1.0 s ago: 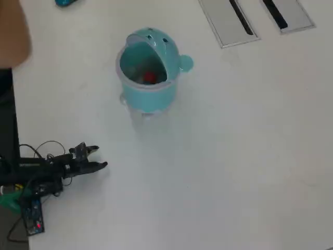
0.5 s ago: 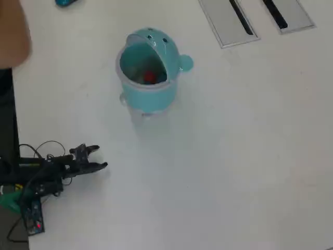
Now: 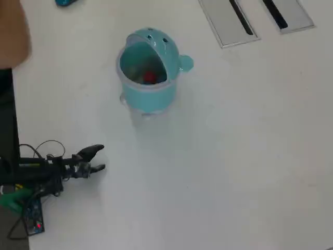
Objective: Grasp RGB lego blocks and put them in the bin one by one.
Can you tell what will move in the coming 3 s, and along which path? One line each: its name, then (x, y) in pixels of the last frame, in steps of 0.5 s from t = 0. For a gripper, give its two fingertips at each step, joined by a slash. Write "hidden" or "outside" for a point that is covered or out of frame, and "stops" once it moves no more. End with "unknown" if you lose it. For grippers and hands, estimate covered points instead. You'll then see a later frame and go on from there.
gripper: (103, 150)/(103, 163) (105, 155)/(100, 166) (106, 158)/(100, 167) stops

